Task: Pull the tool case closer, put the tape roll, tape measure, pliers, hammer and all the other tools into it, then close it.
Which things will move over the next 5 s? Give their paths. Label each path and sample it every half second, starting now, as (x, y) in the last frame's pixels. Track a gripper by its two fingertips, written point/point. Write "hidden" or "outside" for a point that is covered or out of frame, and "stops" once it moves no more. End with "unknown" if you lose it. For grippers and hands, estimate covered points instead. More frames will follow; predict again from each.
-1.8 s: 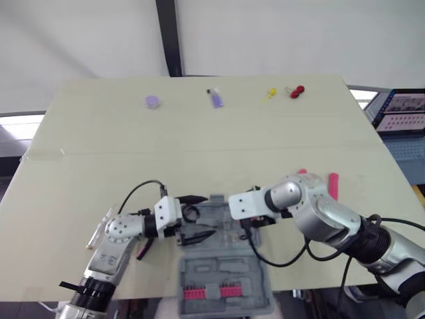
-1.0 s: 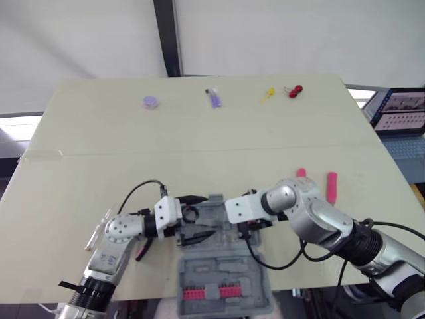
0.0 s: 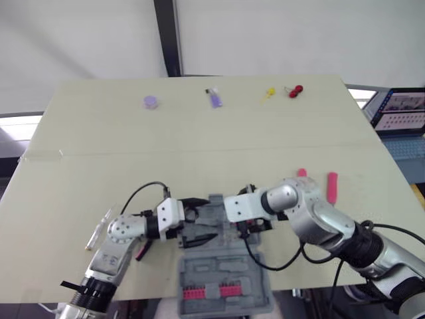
left gripper: (211, 201)/(218, 234) (213, 199)/(221, 232) (212, 199)/(220, 231) (211, 198)/(218, 231) (208, 199)/(216, 231) (186, 199)/(199, 227) (85, 193)/(110, 208) (29, 206)/(61, 211) (80, 200)/(106, 210) (129, 211)/(155, 219) (143, 215)/(165, 220)
right gripper: (236, 201)/(238, 224) (242, 207)/(244, 219) (240, 203)/(239, 216) (241, 207)/(242, 221) (239, 210)/(238, 223) (261, 210)/(256, 222) (351, 209)/(332, 217) (400, 218)/(373, 223) (342, 183)/(323, 201) (259, 177)/(256, 210) (238, 175)/(240, 212)

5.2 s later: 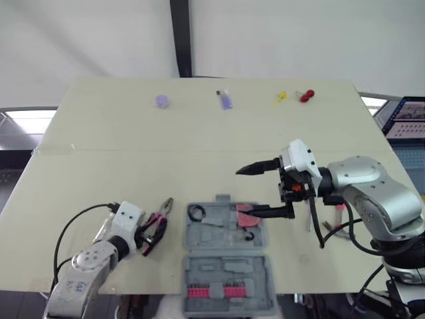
pink and black pliers: (153, 228) (153, 228) (172, 215) (191, 203) (209, 190) (210, 195) (211, 200) (211, 203) (213, 203) (213, 203) (212, 209)
clear tester screwdriver: (107, 223) (107, 223) hidden hidden hidden hidden hidden hidden hidden hidden (98, 229)
left gripper: (146, 215)/(166, 219) (153, 213)/(169, 225) (172, 203)/(185, 216) (191, 192)/(200, 207) (210, 182)/(215, 198) (212, 186)/(217, 203) (213, 190)/(218, 208) (215, 194)/(220, 211) (217, 195)/(221, 212) (218, 194)/(222, 212) (197, 197)/(199, 224)
right gripper: (235, 173)/(238, 211) (235, 171)/(236, 209) (230, 167)/(232, 204) (226, 163)/(227, 198) (221, 159)/(222, 193) (223, 169)/(225, 203) (224, 180)/(227, 212) (225, 189)/(229, 219) (224, 193)/(226, 213) (223, 195)/(225, 209) (224, 201)/(227, 215)

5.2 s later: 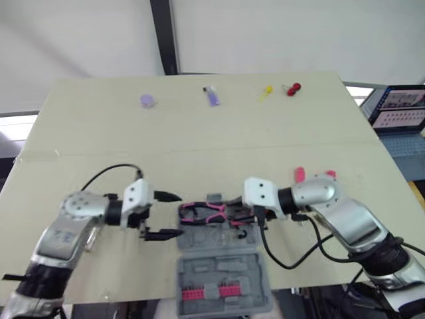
pink and black pliers: (212, 213) (212, 223) (212, 231) (212, 231) (212, 231) (211, 232) (211, 234) (211, 234) stops
left gripper: (183, 199)/(184, 232) (167, 223)/(170, 260) (155, 241)/(160, 281) (156, 237)/(163, 275) (156, 234)/(165, 271) (157, 234)/(166, 270) (158, 234)/(166, 270) (158, 232)/(167, 269) (160, 231)/(169, 266) (161, 228)/(171, 263) (162, 228)/(172, 261)
right gripper: (224, 204)/(228, 220) (225, 214)/(227, 228) (225, 221)/(226, 235) (223, 221)/(224, 234) (222, 221)/(223, 234) (221, 222)/(222, 235) (221, 224)/(222, 236) (222, 224)/(222, 237) (216, 214)/(217, 238) (208, 219)/(209, 233) (204, 228)/(205, 231)

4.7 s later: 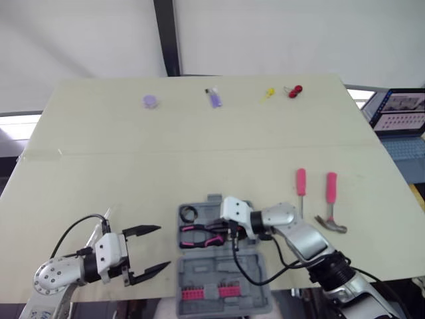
gray tool case: (221, 259) (222, 260) (223, 262) (223, 262) (224, 262) (224, 262) (224, 262) (226, 261) (228, 260) (227, 251) (226, 238)
black tape roll: (188, 213) (189, 216) (189, 218) (190, 217) (190, 217) (189, 217) (190, 216) (193, 216) (195, 214) (197, 206) (197, 196)
pink tape measure: hidden hidden hidden hidden (242, 217) (241, 216) (242, 216) (245, 217) (247, 216) (247, 209) (246, 199)
pink and black pliers: (212, 236) (213, 238) (213, 239) (214, 239) (214, 239) (213, 239) (214, 239) (216, 238) (218, 236) (218, 228) (218, 216)
left gripper: (161, 227)/(171, 261) (162, 228)/(172, 262) (149, 224)/(162, 255) (83, 204)/(108, 222) (25, 200)/(57, 205) (23, 206)/(54, 206) (94, 212)/(115, 217) (171, 248)/(171, 250) (185, 254)/(185, 257) (191, 242)/(190, 244) (192, 230)/(190, 232)
right gripper: (205, 227)/(206, 230) (203, 228)/(205, 232) (217, 225)/(216, 230) (288, 203)/(276, 213) (367, 200)/(343, 206) (402, 207)/(372, 206) (342, 214)/(324, 219) (277, 253)/(277, 256) (264, 251)/(264, 254) (259, 242)/(260, 245) (257, 230)/(259, 232)

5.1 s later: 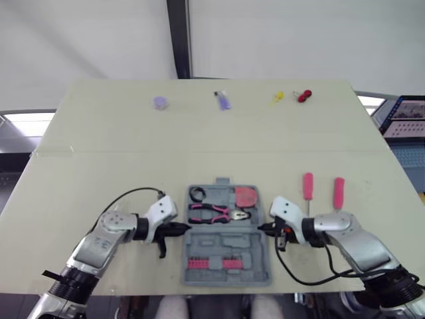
gray tool case: (226, 235) (225, 233) (224, 230) (224, 229) (224, 228) (224, 228) (224, 229) (224, 229) (224, 229) (219, 229) (220, 229)
pink tape measure: (246, 197) (245, 195) (245, 193) (244, 192) (244, 192) (244, 191) (244, 191) (244, 191) (244, 191) (237, 191) (238, 191)
pink and black pliers: (218, 214) (218, 212) (218, 210) (217, 209) (217, 209) (216, 209) (216, 209) (216, 209) (216, 209) (211, 210) (212, 210)
clear tester screwdriver: hidden hidden hidden hidden hidden hidden hidden (105, 225) (105, 225) (97, 231) (99, 230)
left gripper: (192, 227)/(191, 229) (192, 225)/(191, 227) (192, 223)/(191, 225) (192, 222)/(190, 224) (191, 221)/(190, 223) (190, 222)/(189, 224) (189, 222)/(188, 224) (173, 216)/(173, 218) (64, 193)/(91, 200) (30, 202)/(63, 205) (59, 210)/(89, 215)
right gripper: (257, 227)/(258, 229) (256, 225)/(257, 227) (256, 223)/(256, 225) (255, 222)/(256, 224) (254, 221)/(256, 223) (254, 221)/(256, 223) (254, 221)/(256, 223) (275, 219)/(276, 221) (380, 206)/(357, 207) (413, 201)/(382, 199) (329, 184)/(309, 200)

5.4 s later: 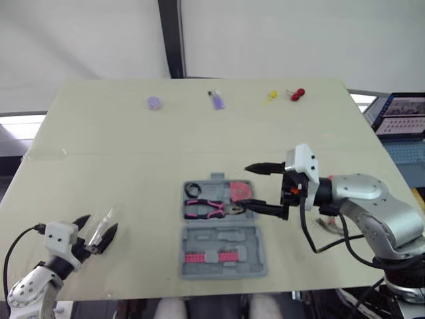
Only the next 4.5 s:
clear tester screwdriver: (102, 227) (102, 227) (102, 227) (105, 224) (111, 213) (179, 207) (203, 224) (217, 228) (221, 228) (221, 229)
left gripper: (91, 215)/(118, 223) (93, 218)/(119, 224) (96, 221)/(119, 225) (104, 221)/(112, 223) (112, 207)/(118, 210) (177, 202)/(180, 210) (201, 221)/(201, 227) (213, 226)/(214, 232) (217, 225)/(218, 231) (220, 227)/(221, 232)
right gripper: (244, 169)/(235, 202) (240, 170)/(233, 204) (237, 171)/(232, 207) (236, 171)/(231, 207) (245, 180)/(242, 215) (260, 197)/(258, 232) (260, 204)/(262, 245) (258, 205)/(261, 245) stops

